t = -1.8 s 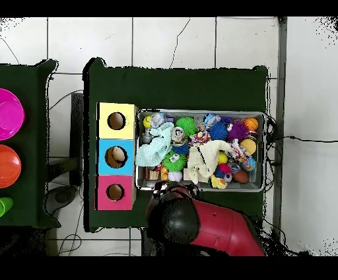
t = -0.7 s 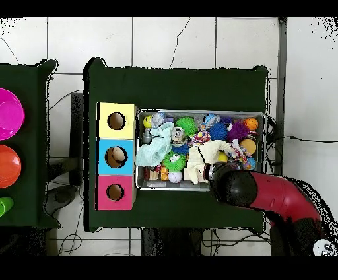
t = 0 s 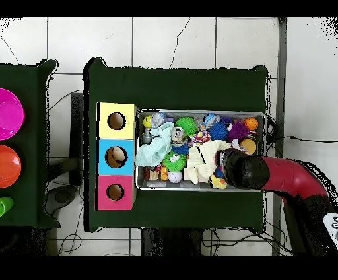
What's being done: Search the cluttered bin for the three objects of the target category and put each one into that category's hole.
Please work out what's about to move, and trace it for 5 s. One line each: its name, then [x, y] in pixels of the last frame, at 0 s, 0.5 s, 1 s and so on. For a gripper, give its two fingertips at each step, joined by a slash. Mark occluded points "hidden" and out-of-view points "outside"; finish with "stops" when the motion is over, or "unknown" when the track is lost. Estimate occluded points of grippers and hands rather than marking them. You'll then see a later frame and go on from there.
gripper: [222, 154]/[233, 153] [225, 159]/[235, 158] [229, 163]/[239, 162] [229, 166]/[239, 165] [224, 170]/[234, 168] [215, 175]/[224, 172] [215, 179]/[224, 176] [217, 179]/[226, 176] [221, 179]/[224, 178] stops

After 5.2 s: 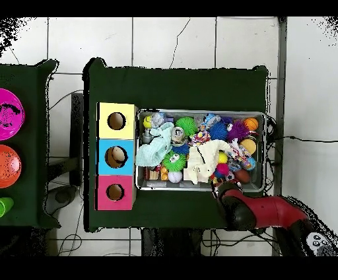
yellow plush duck: [218, 182] [218, 180] [211, 177] hidden hidden hidden hidden hidden [130, 161] [133, 169] [140, 177]
multicolored spiky caterpillar toy: [222, 171] [221, 173] [216, 172] [205, 168] [193, 160] [175, 149] [158, 146] [143, 146] [134, 151] [135, 157] [143, 163]
cream cloth: [204, 159] [204, 159] [204, 157] [204, 153] [204, 152] [203, 155] [203, 157] stops
gripper: [223, 178]/[223, 178] [221, 179]/[221, 179] [213, 174]/[213, 174] [201, 167]/[201, 167] [191, 162]/[191, 162] [178, 154]/[178, 154] [159, 149]/[159, 149] [138, 148]/[138, 148] [129, 161]/[129, 161] [134, 162]/[134, 162] [141, 168]/[141, 168]

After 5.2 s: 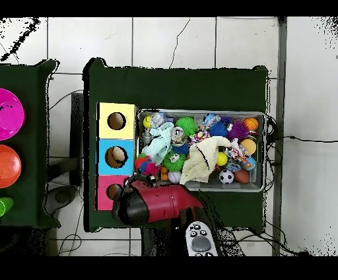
yellow plush duck: [143, 180] [142, 197] [138, 203] [137, 204] [137, 204] [136, 205] [135, 203] [134, 199] [133, 198] [130, 197] [128, 193]
multicolored spiky caterpillar toy: [146, 165] [147, 186] [141, 191] [141, 191] [141, 191] [141, 192] [141, 191] [140, 188] [139, 188] [137, 188] [138, 185]
gripper: [143, 171]/[143, 171] [144, 191]/[145, 191] [139, 199]/[140, 199] [139, 197]/[139, 197] [139, 197]/[139, 197] [140, 199]/[140, 199] [139, 198]/[139, 198] [137, 192]/[137, 192] [136, 191]/[136, 191] [133, 192]/[133, 192] [133, 190]/[133, 190]

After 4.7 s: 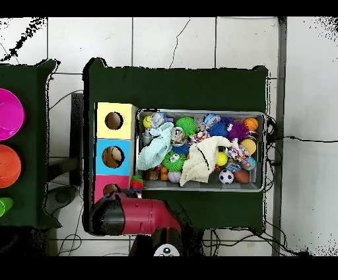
yellow plush duck: [129, 197] [127, 191] [122, 180] [119, 175] [122, 175] [123, 177] [120, 180] [118, 185] [117, 188] stops
multicolored spiky caterpillar toy: [137, 188] [139, 184] [139, 177] [135, 167] [134, 166] [133, 167] [133, 170] [132, 176] [146, 176] [156, 175] [156, 175]
gripper: [133, 192]/[133, 192] [132, 187]/[132, 187] [131, 178]/[131, 178] [130, 171]/[130, 171] [131, 169]/[131, 169] [132, 169]/[132, 169] [129, 173]/[129, 173] [126, 180]/[126, 180] [123, 180]/[128, 179] [120, 180]/[131, 179] [120, 180]/[131, 179]

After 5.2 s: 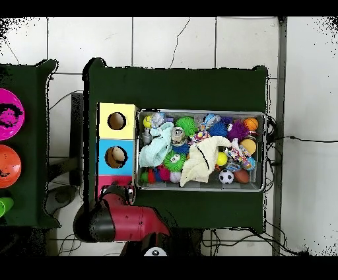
gripper: [120, 181]/[130, 181] [118, 190]/[129, 190] [119, 191]/[130, 191] [113, 193]/[125, 192] [111, 195]/[122, 194] [115, 189]/[126, 189] [116, 187]/[127, 186] [114, 186]/[125, 186] [113, 185]/[124, 185] [116, 184]/[128, 184] [122, 184]/[122, 184]

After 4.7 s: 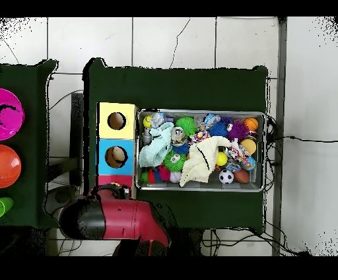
yellow plush duck: [116, 189] [116, 189] hidden hidden hidden [112, 192] stops
gripper: [119, 184]/[125, 184] [122, 184]/[122, 184] [124, 184]/[124, 184] [131, 179]/[131, 179] [128, 180]/[128, 180] [115, 184]/[115, 184] [109, 185]/[109, 185] [114, 186]/[114, 186] [124, 189]/[124, 189] [131, 191]/[131, 191] [130, 191]/[130, 191]

